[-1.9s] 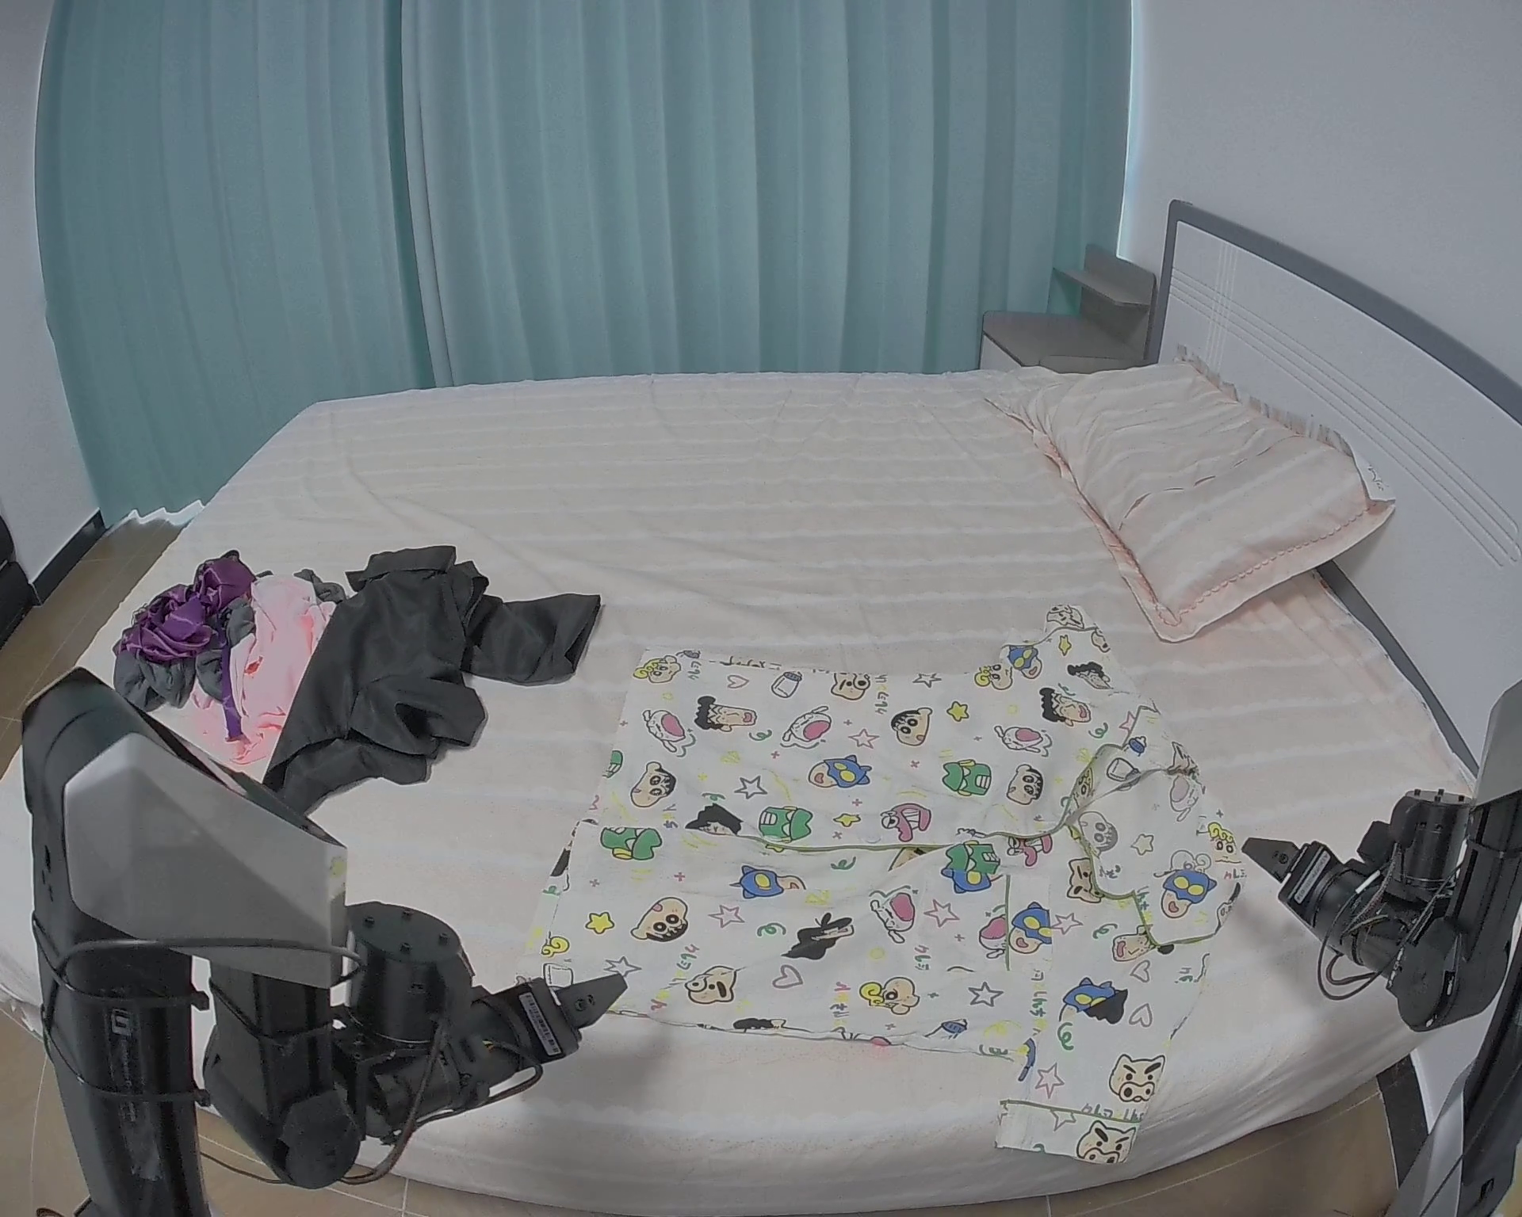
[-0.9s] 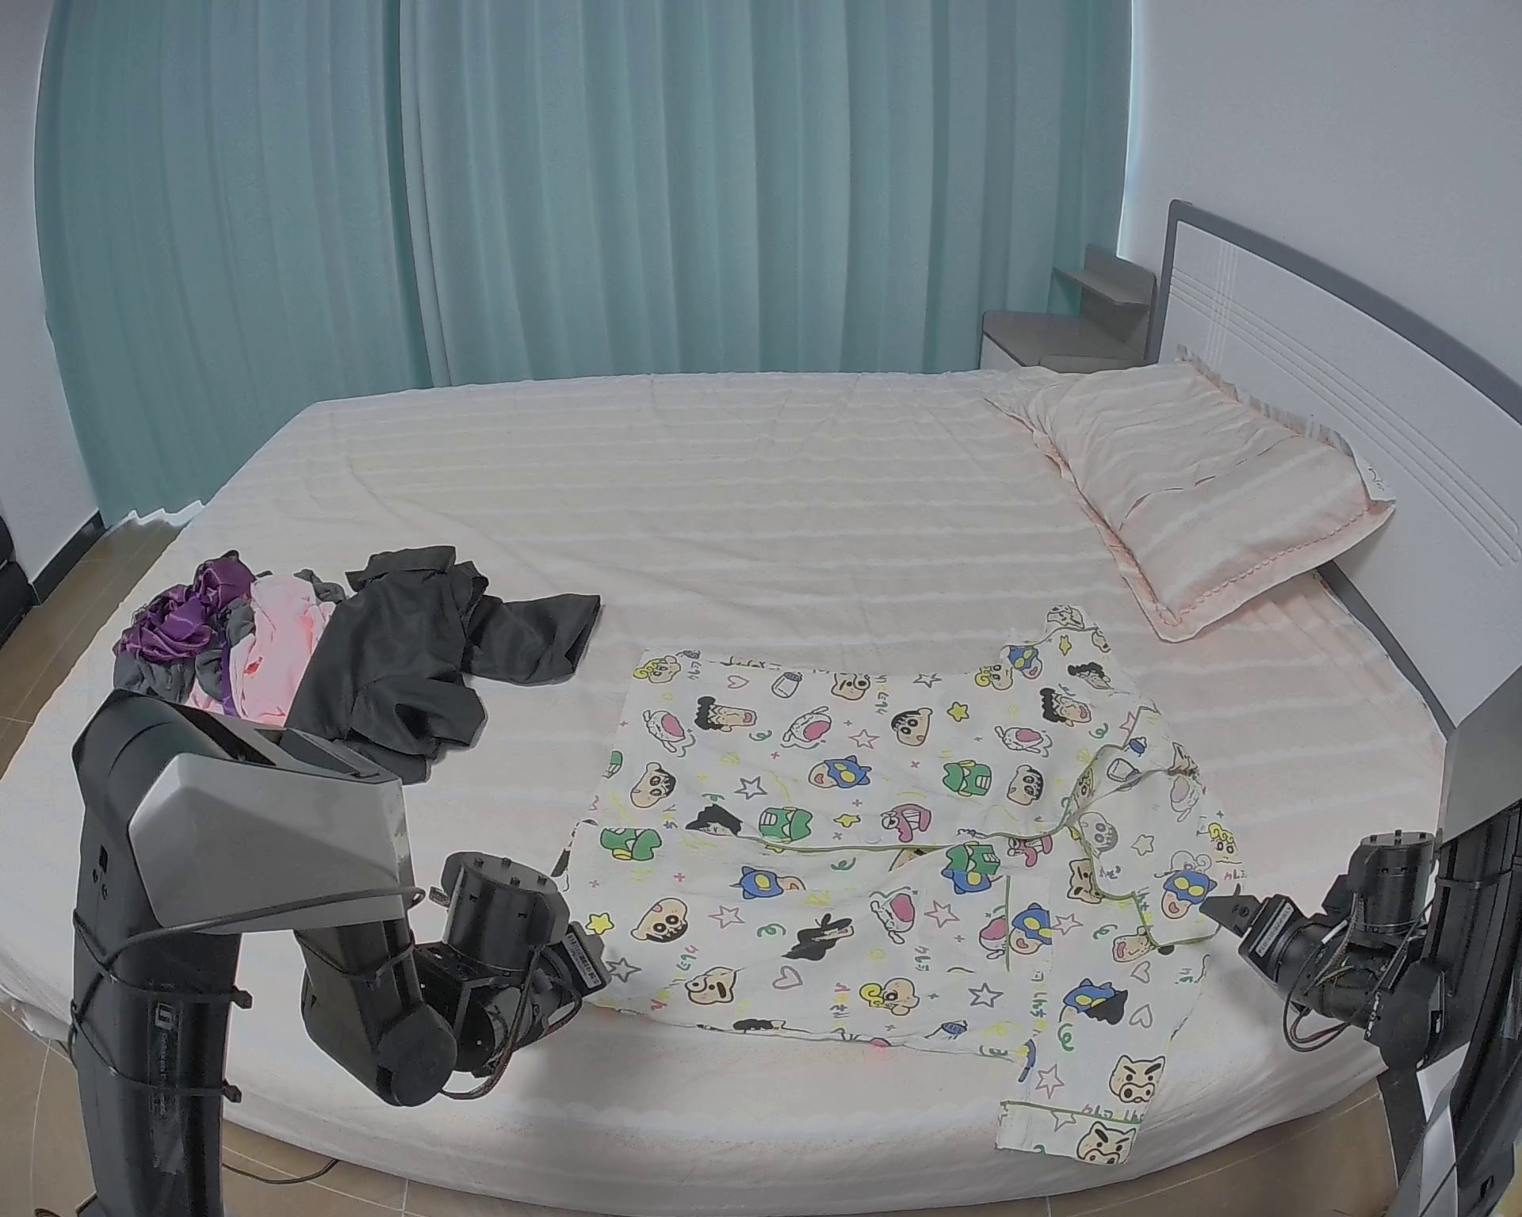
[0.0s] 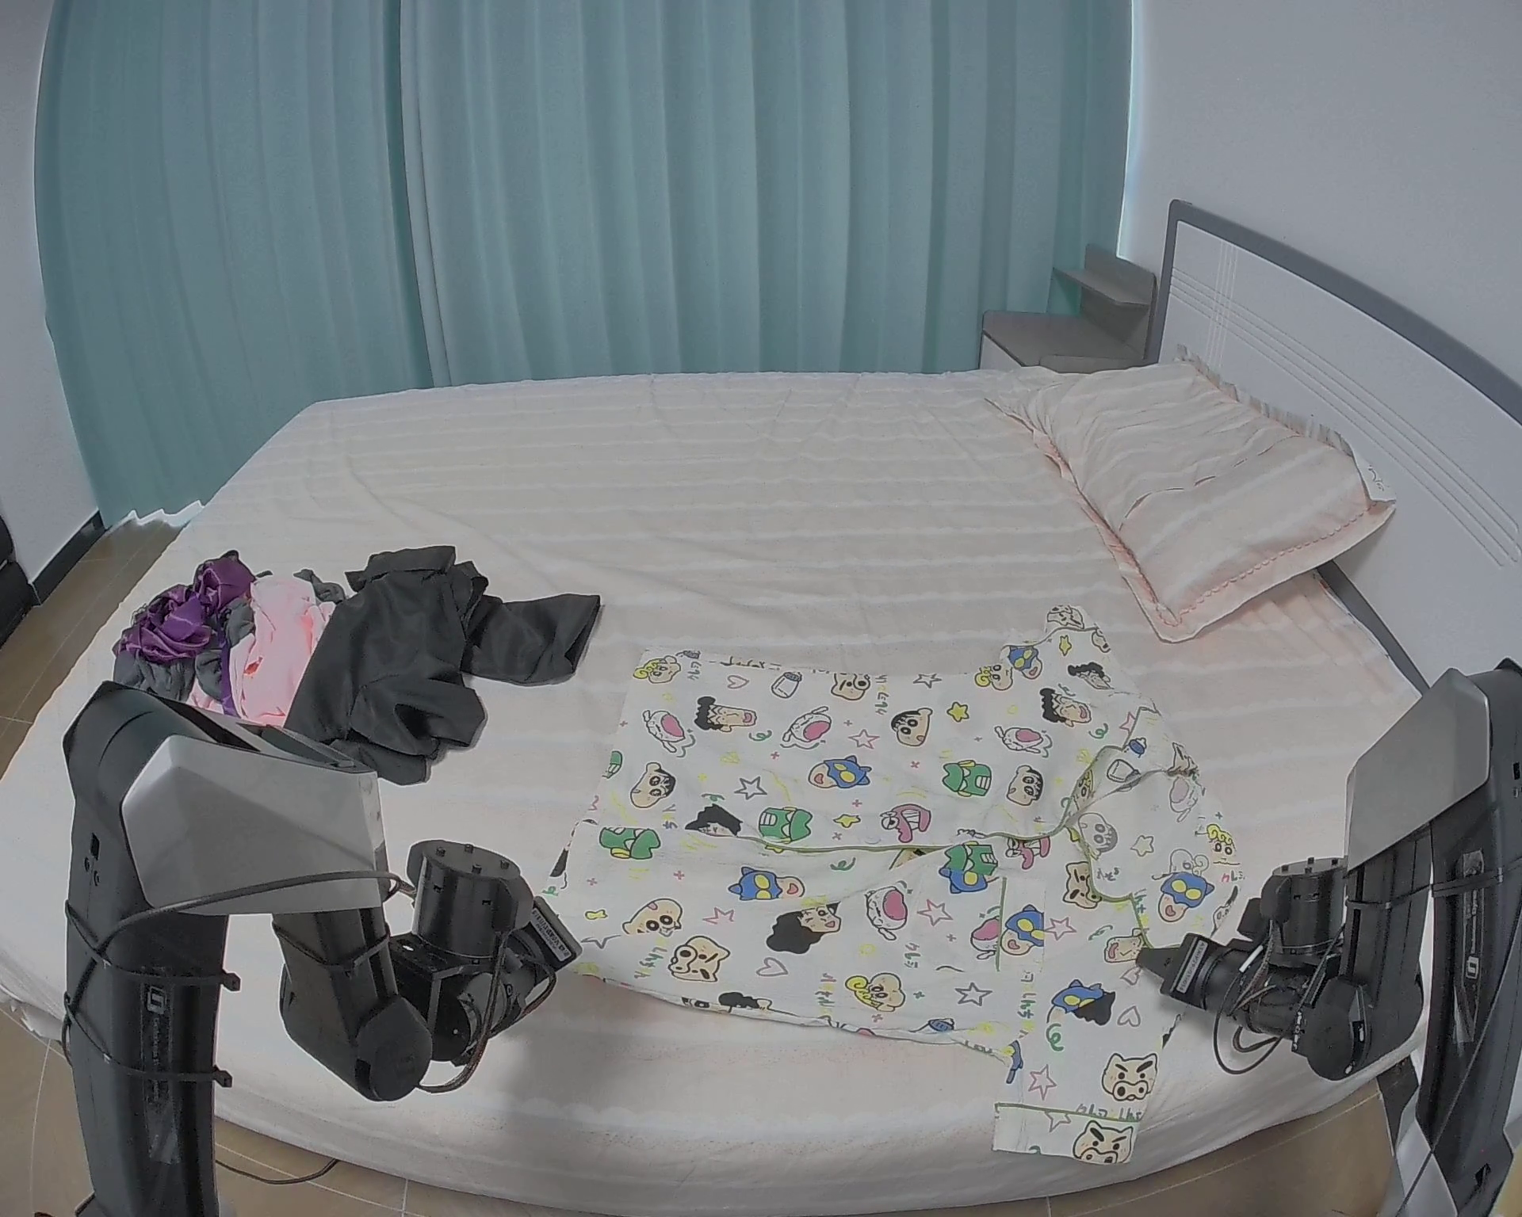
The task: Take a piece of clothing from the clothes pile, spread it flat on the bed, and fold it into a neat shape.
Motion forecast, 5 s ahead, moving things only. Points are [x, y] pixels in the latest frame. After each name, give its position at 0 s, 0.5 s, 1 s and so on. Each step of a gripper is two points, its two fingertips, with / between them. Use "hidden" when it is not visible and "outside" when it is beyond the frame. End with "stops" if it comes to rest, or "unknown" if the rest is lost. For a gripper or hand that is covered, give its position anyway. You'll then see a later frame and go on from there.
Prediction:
white cartoon-print pajama shirt: [913, 858] [916, 832] [916, 832] [916, 832] [916, 832] [916, 832] [917, 832] [918, 840] [911, 860] [903, 884] [895, 907]
robot's left gripper: [540, 932]/[543, 930] [549, 939]/[553, 936] [551, 941]/[555, 939] [551, 943]/[554, 940] [550, 942]/[554, 940] [550, 943]/[554, 940] [551, 936]/[554, 933] [555, 925]/[558, 923] [553, 990]/[558, 989] [539, 1060]/[544, 1060] [530, 1080]/[536, 1080]
robot's right gripper: [1143, 954]/[1184, 972] [1191, 869]/[1194, 871] [1169, 854]/[1231, 889] [1228, 894]/[1286, 934] [1151, 978]/[1218, 997] [1110, 1028]/[1185, 1037] [1154, 1024]/[1158, 1025] [1173, 1039]/[1178, 1039] [1213, 1059]/[1218, 1059] [1243, 1066]/[1248, 1065] [1250, 1094]/[1255, 1093]

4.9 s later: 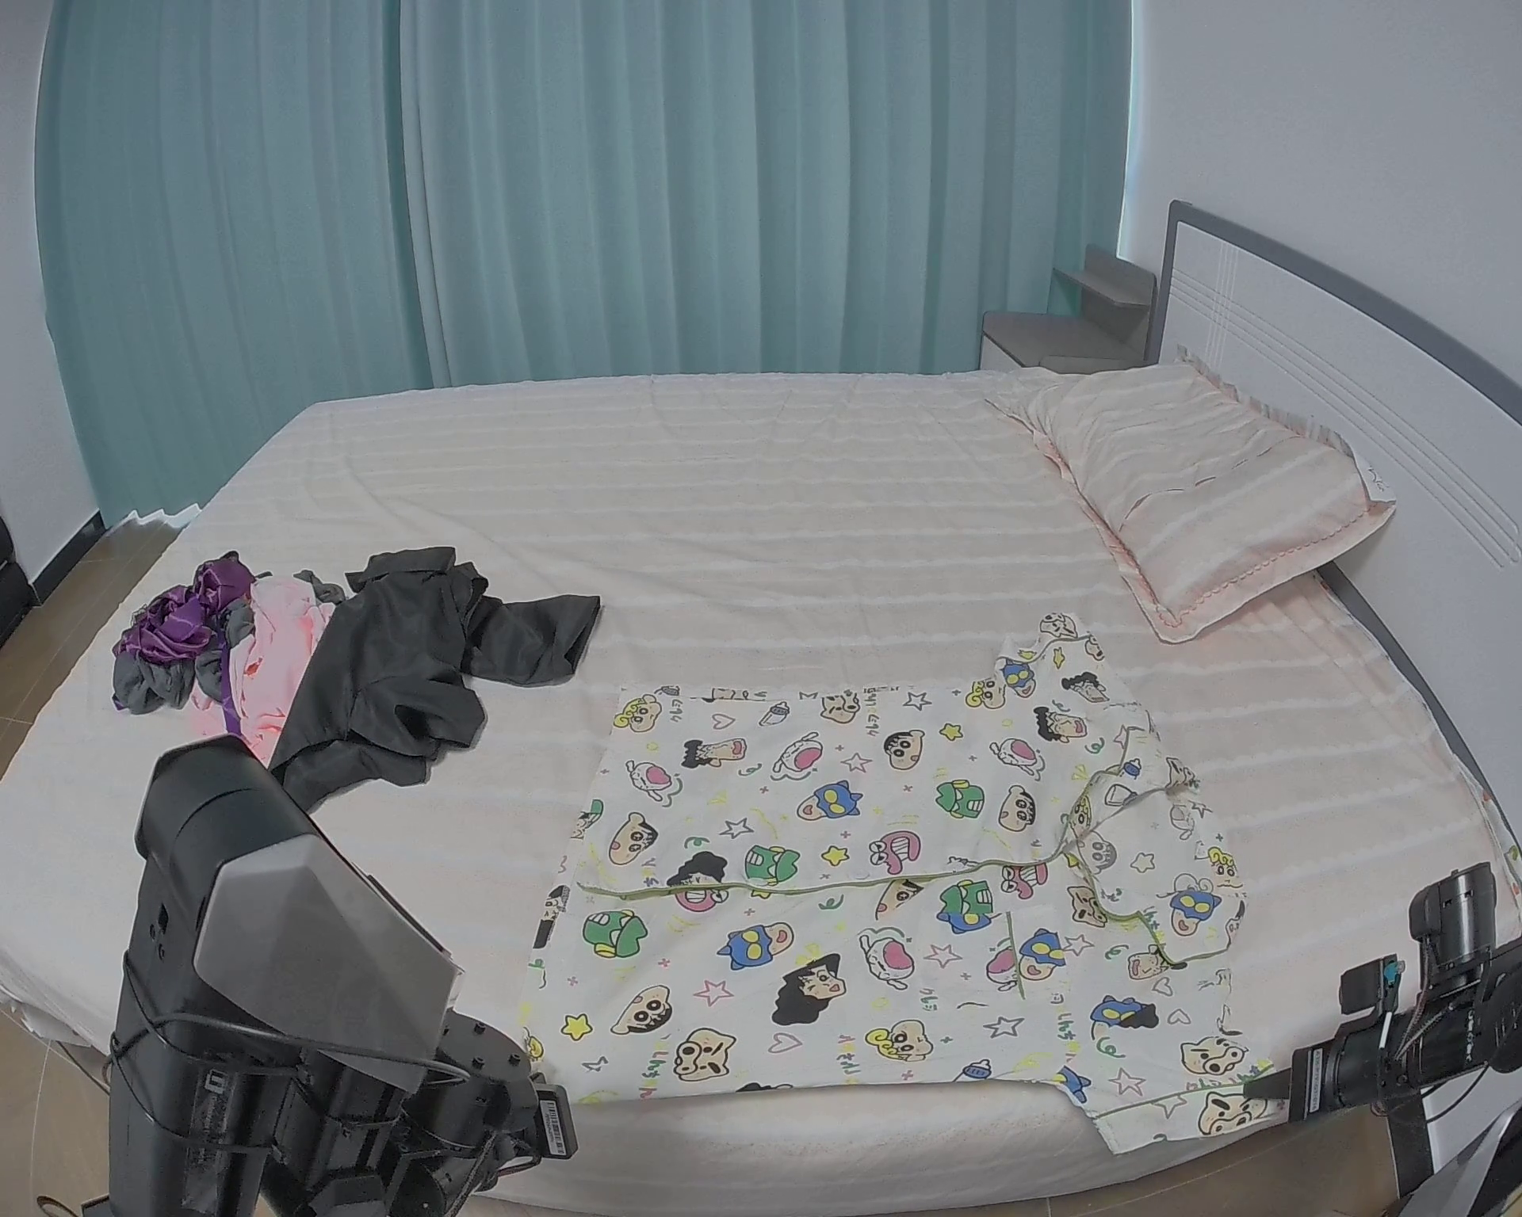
white cartoon-print pajama shirt: [897, 903] [891, 923] [887, 925] [887, 901] [887, 877] [888, 864] stops
robot's left gripper: [529, 1079]/[534, 1080] [507, 1122]/[513, 1122] [524, 1074]/[529, 1075] [540, 1044]/[545, 1044] [583, 949]/[587, 947] [578, 908]/[582, 905] [577, 878]/[581, 875] [549, 918]/[553, 915] [539, 985]/[543, 982] [546, 922]/[550, 919] [567, 879]/[570, 877]
robot's right gripper: [1249, 1088]/[1253, 1086] [1255, 1104]/[1259, 1102] [1255, 1090]/[1260, 1088] [1257, 985]/[1261, 985] [1227, 923]/[1231, 923] [1214, 867]/[1218, 868] [1207, 846]/[1211, 848] [1236, 865]/[1240, 867] [1264, 913]/[1268, 914] [1253, 861]/[1257, 862] [1223, 833]/[1227, 835]

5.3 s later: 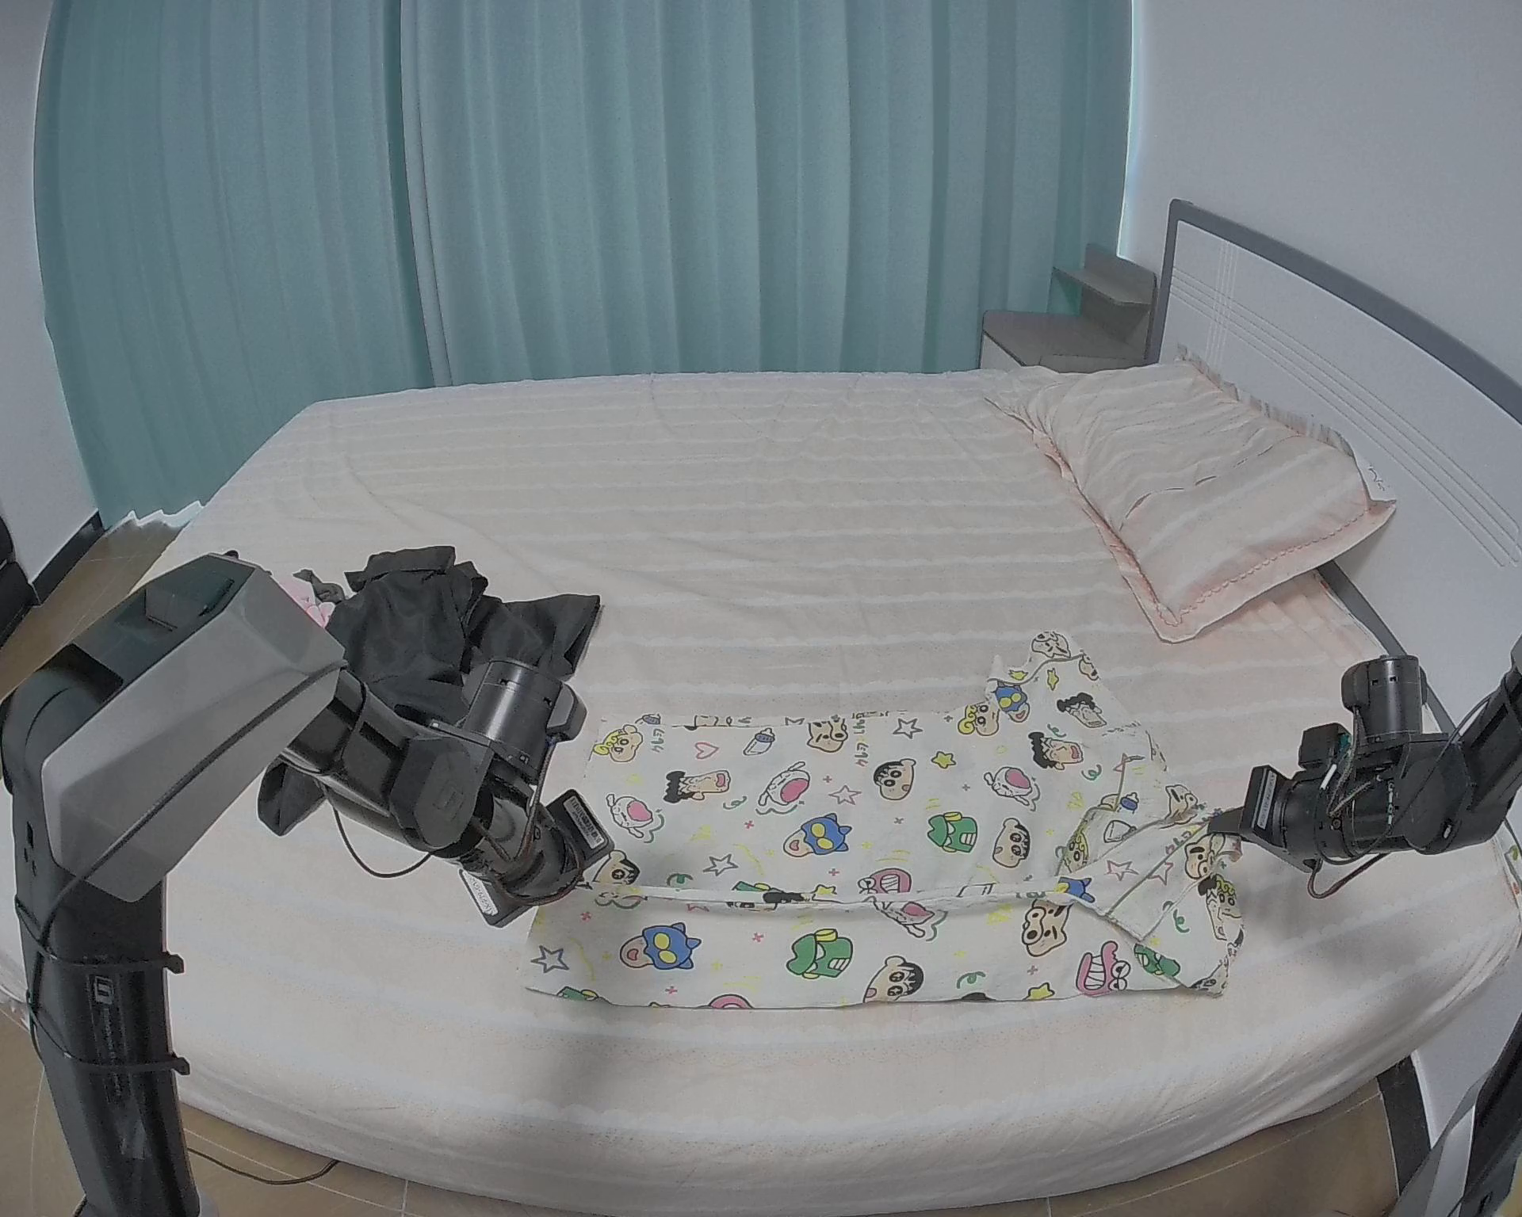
robot's left gripper: [573, 881]/[577, 878] [576, 879]/[580, 876] [532, 909]/[619, 854] [493, 937]/[575, 856] [522, 939]/[583, 835] [533, 954]/[597, 851] stops
robot's right gripper: [1213, 827]/[1216, 829] [1198, 820]/[1204, 824] [1183, 793]/[1241, 852] [1177, 781]/[1226, 869] [1158, 822]/[1209, 904] [1150, 837]/[1201, 916] [1184, 877]/[1186, 880] [1205, 866]/[1207, 869] [1210, 884]/[1212, 887] [1206, 931]/[1209, 933] [1166, 938]/[1240, 988]

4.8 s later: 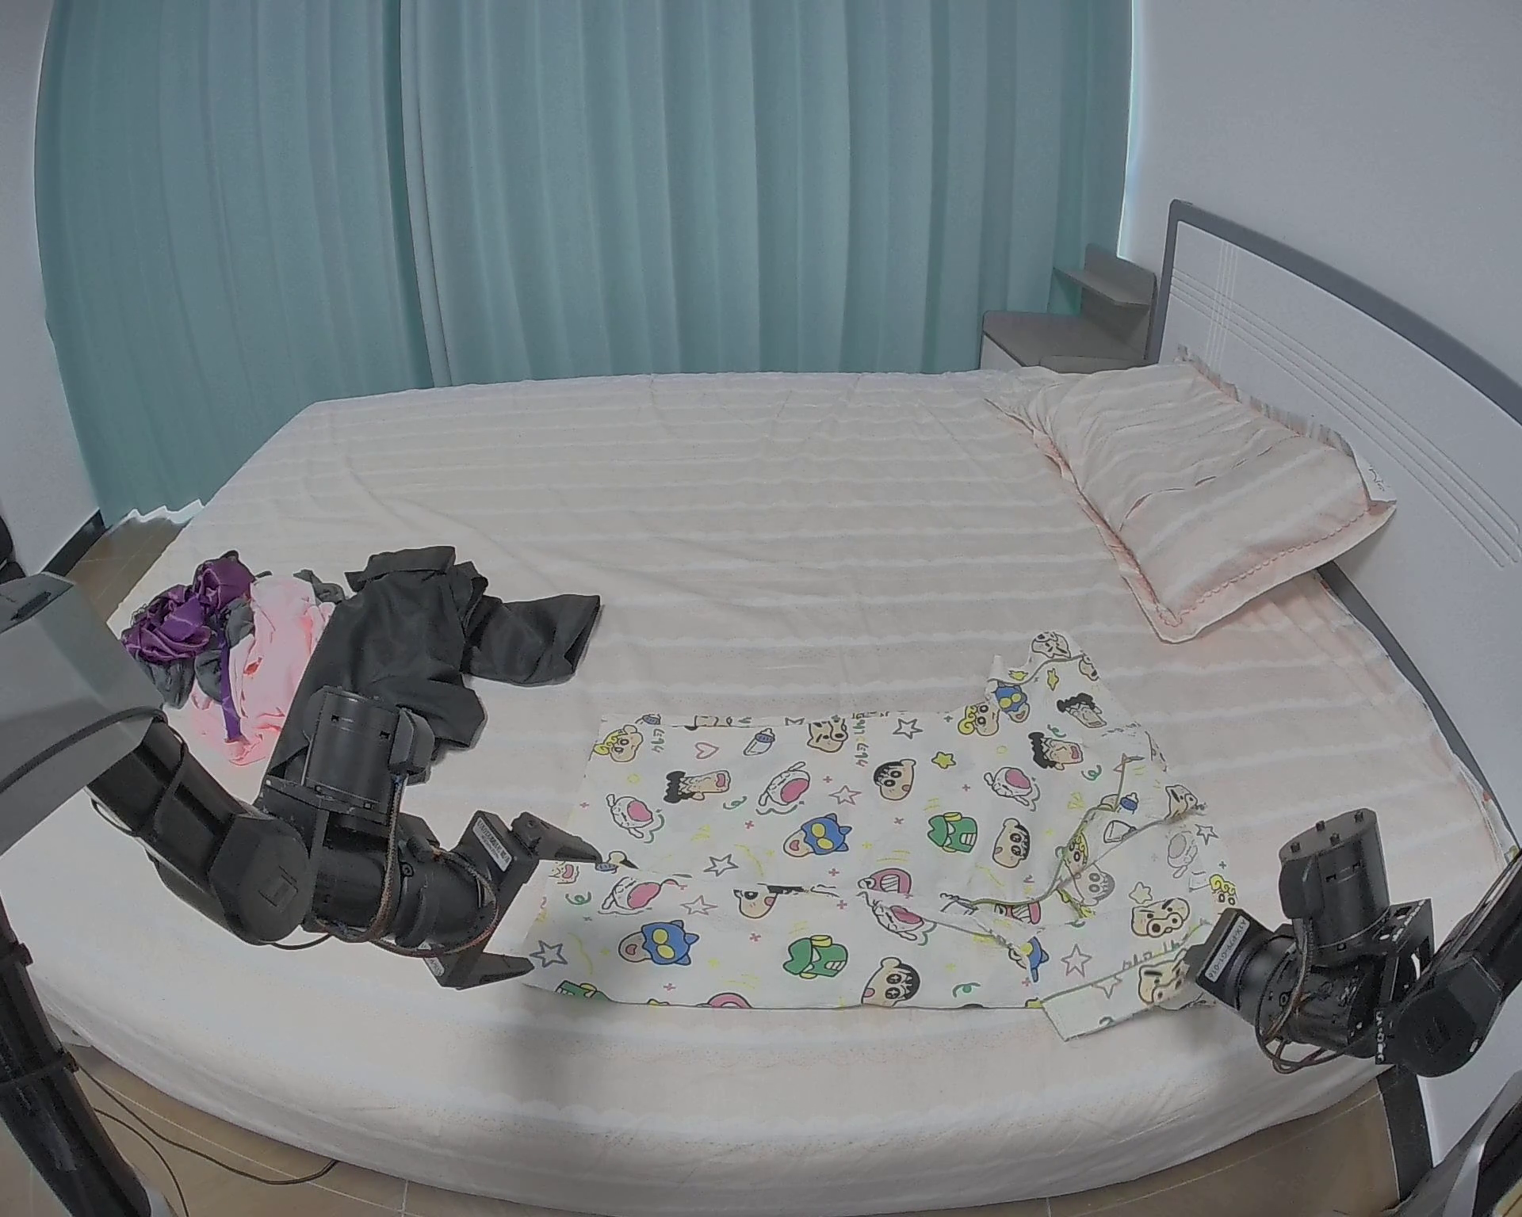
robot's right gripper: [1192, 955]/[1211, 968] [1126, 912]/[1210, 967] [949, 910]/[1046, 953] [914, 923]/[1013, 957] [925, 866]/[1019, 902] [928, 857]/[1024, 894] [1030, 844]/[1118, 875] [1176, 894]/[1237, 897] [1161, 919]/[1218, 907] [1139, 945]/[1187, 933] [1165, 918]/[1168, 917]

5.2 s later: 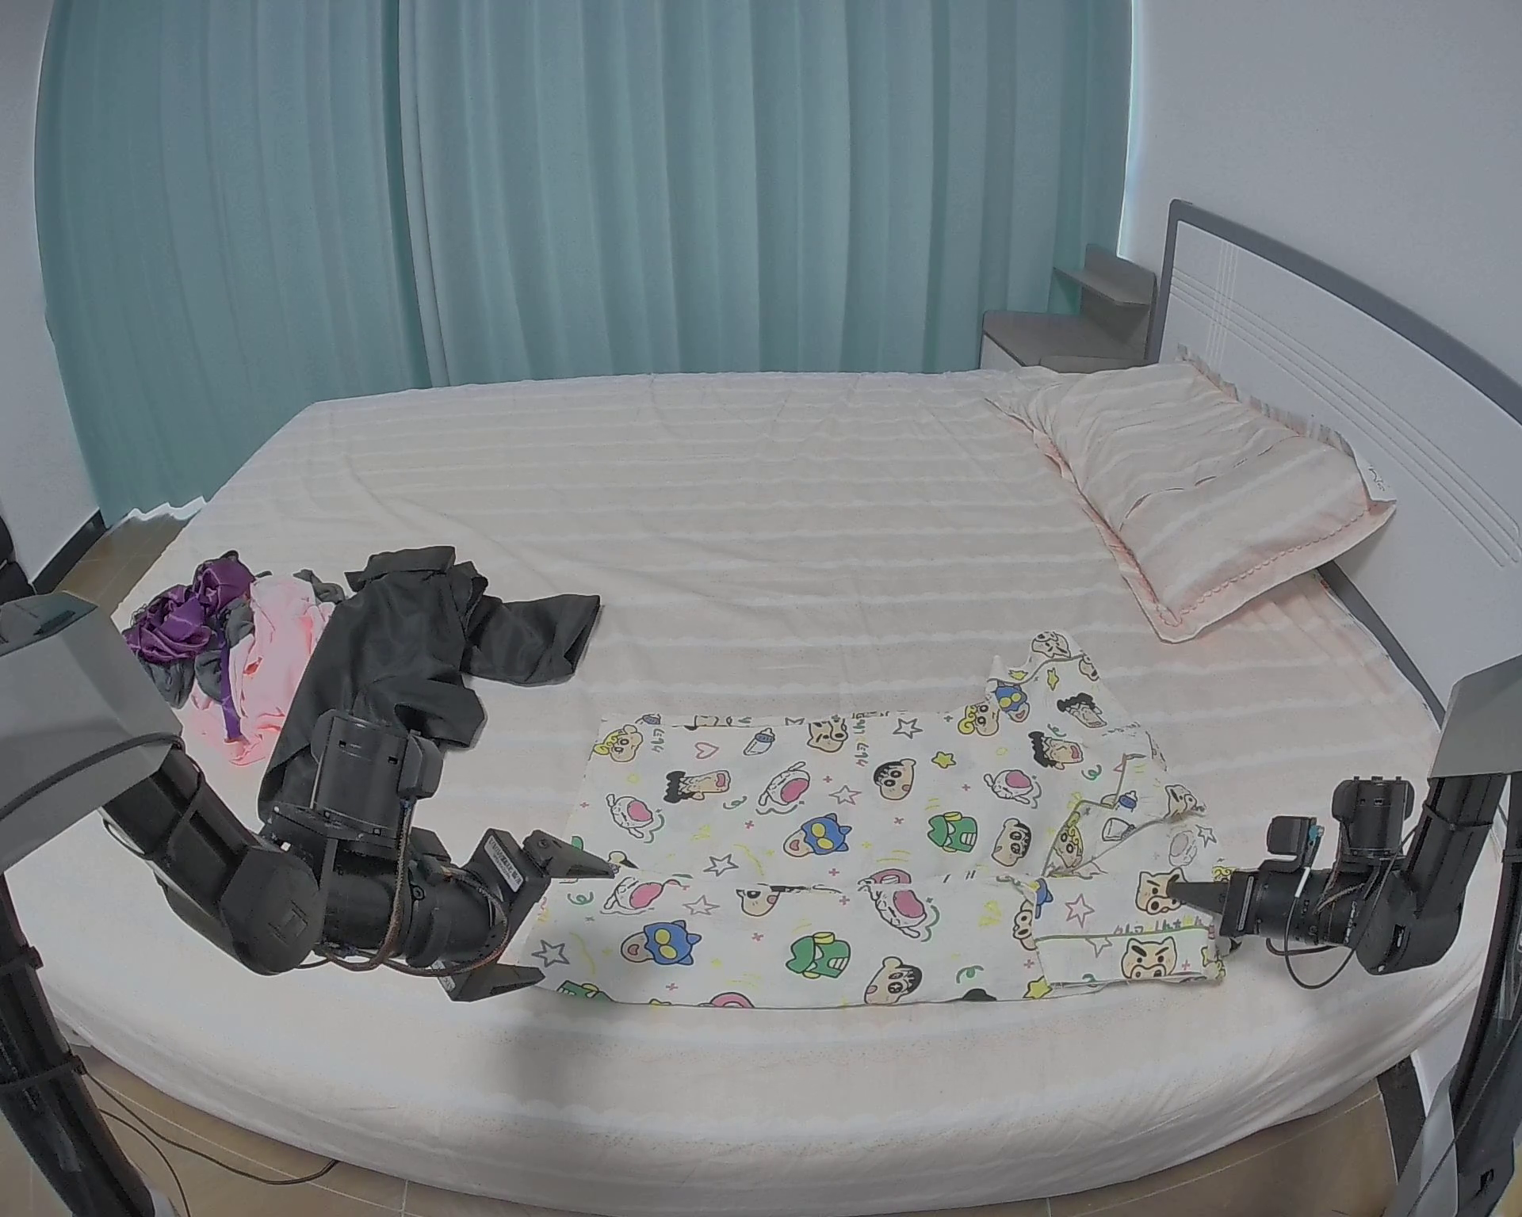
white cartoon-print pajama shirt: [892, 851] [892, 851] [892, 851] [892, 858] [891, 871] [898, 883] [924, 888] [949, 896] stops
robot's left gripper: [542, 971]/[608, 874] [541, 969]/[607, 872] [535, 954]/[597, 855] [534, 951]/[595, 853] [534, 957]/[595, 860] [532, 957]/[593, 860] [528, 953]/[600, 870] [557, 965]/[654, 939] [594, 975]/[694, 955] [594, 976]/[698, 971] [626, 1005]/[632, 1005]
robot's right gripper: [1170, 888]/[1173, 888] [1165, 878]/[1182, 877] [1184, 837]/[1240, 857] [1177, 863]/[1238, 895] [1154, 894]/[1218, 929] [1151, 900]/[1215, 934] [1153, 897]/[1217, 931] [1153, 892]/[1216, 925] stops

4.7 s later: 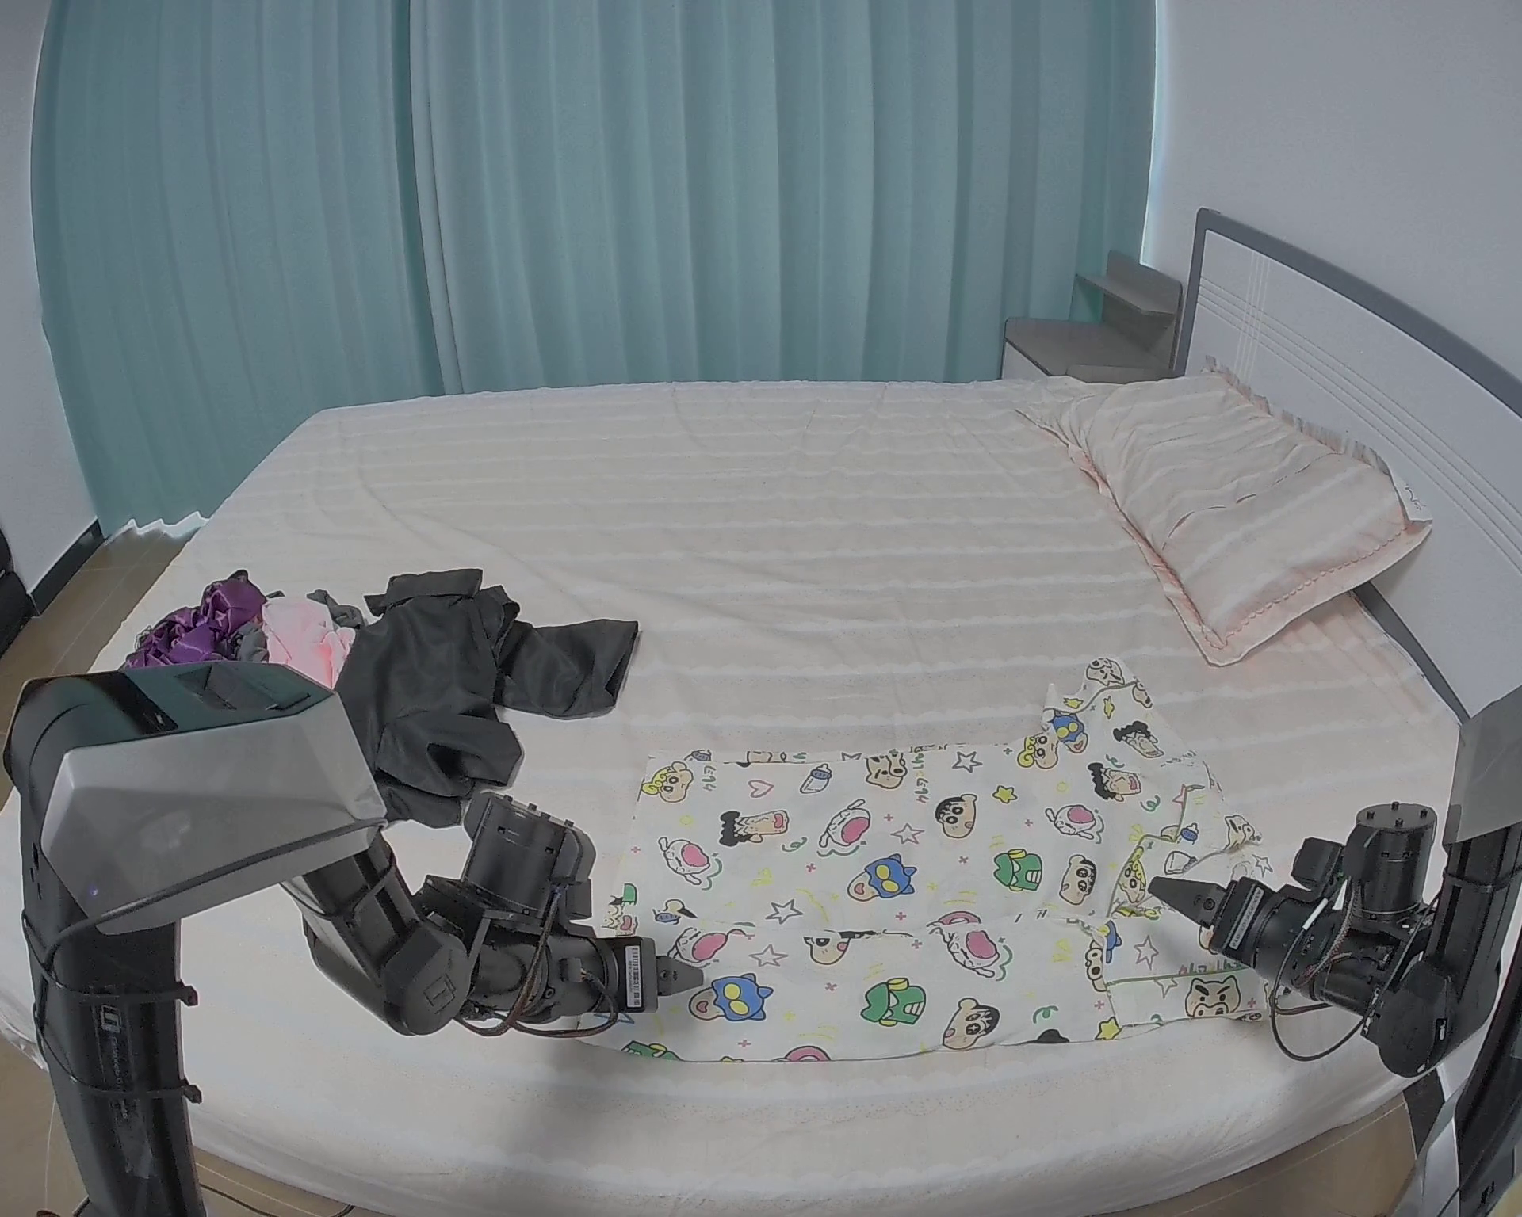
robot's left gripper: [605, 977]/[695, 974] [612, 1013]/[617, 1013] [579, 1021]/[638, 1022] [571, 949]/[676, 923] [583, 952]/[686, 926] [625, 946]/[637, 944] [631, 942]/[635, 942] [630, 944]/[635, 943] [627, 943]/[631, 943] [620, 941]/[626, 940] [534, 933]/[632, 894]
robot's right gripper: [1155, 885]/[1218, 919] [1155, 885]/[1218, 919] [1156, 884]/[1218, 918] [1163, 874]/[1226, 908] [1191, 856]/[1253, 891] [1215, 872]/[1280, 896] [1201, 919]/[1262, 924] [1207, 930]/[1229, 932] [1234, 879]/[1237, 879] [1234, 867]/[1237, 867] [1239, 844]/[1291, 858]

